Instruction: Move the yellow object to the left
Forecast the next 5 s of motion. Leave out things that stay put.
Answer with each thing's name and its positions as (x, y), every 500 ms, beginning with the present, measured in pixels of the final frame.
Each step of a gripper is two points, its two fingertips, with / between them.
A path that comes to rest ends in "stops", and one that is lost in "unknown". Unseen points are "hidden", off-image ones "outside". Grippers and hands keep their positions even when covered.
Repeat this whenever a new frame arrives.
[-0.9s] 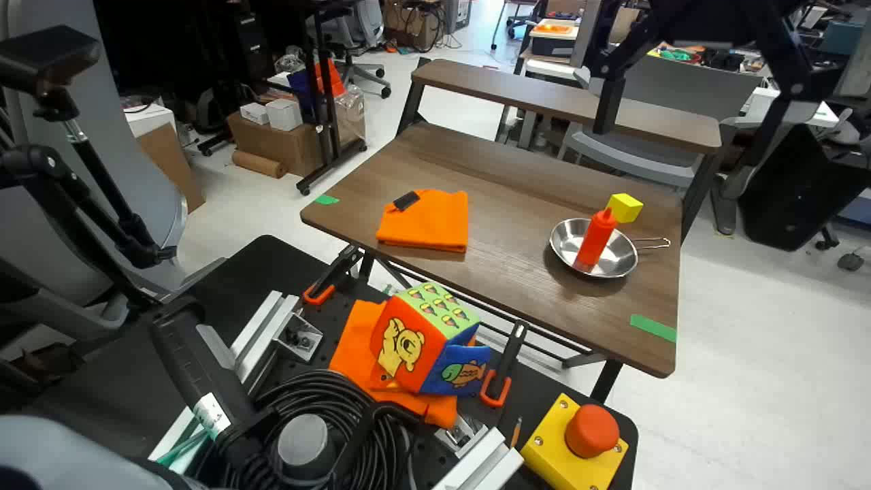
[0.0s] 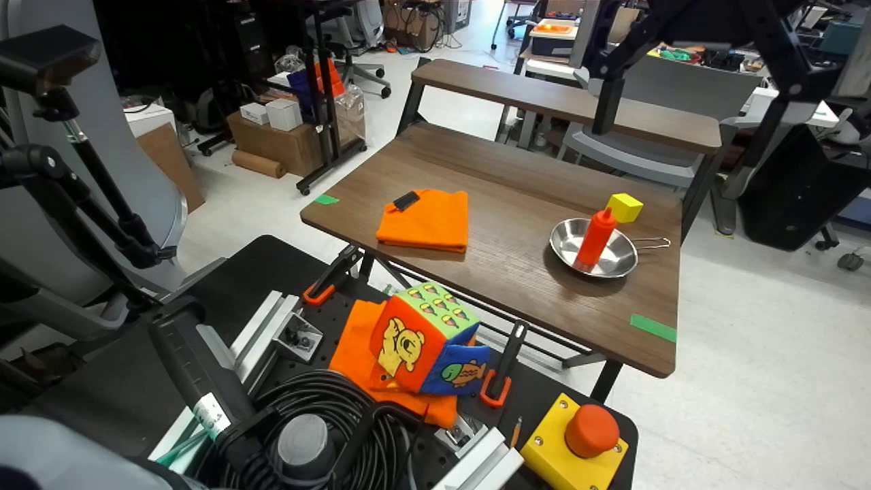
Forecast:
yellow block: (625, 208) (625, 208) (625, 208) (625, 208) (625, 208) (625, 208) (625, 208) (624, 199) (621, 169) (618, 140) (598, 109)
gripper: (749, 162)/(610, 135) (780, 83)/(653, 73) (766, 95)/(672, 80) (703, 146)/(641, 127) (659, 183)/(618, 162) (644, 200)/(609, 179) (641, 212)/(606, 192) (637, 223)/(609, 207) (637, 214)/(622, 206) (640, 181)/(623, 173) (605, 114)/(585, 108)

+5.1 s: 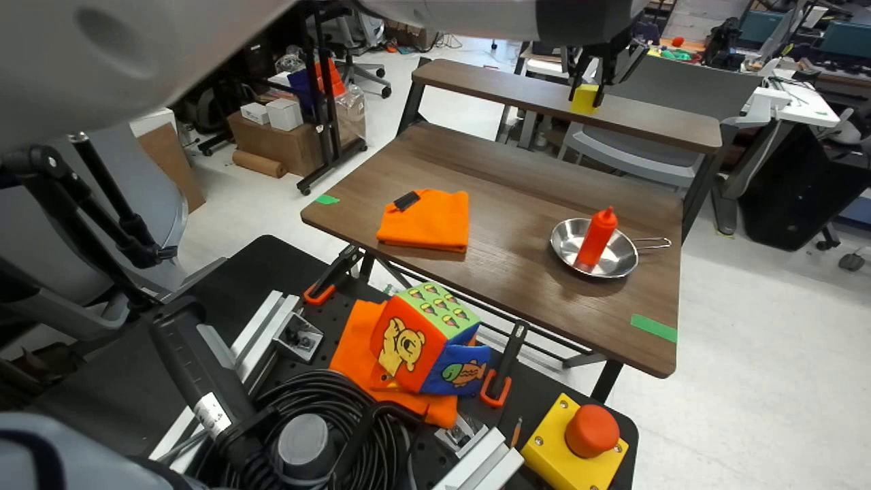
yellow block: (585, 99) (562, 107) (548, 117) (539, 137) (528, 162) (514, 177) (507, 180) (505, 178) (501, 175) stops
gripper: (595, 108)/(574, 103) (573, 115)/(551, 111) (560, 123)/(538, 120) (549, 141)/(527, 137) (539, 169)/(517, 166) (522, 188)/(503, 185) (516, 181)/(497, 178) (514, 188)/(476, 183) (510, 189)/(472, 184) (509, 178)/(474, 170) (540, 120)/(504, 112)

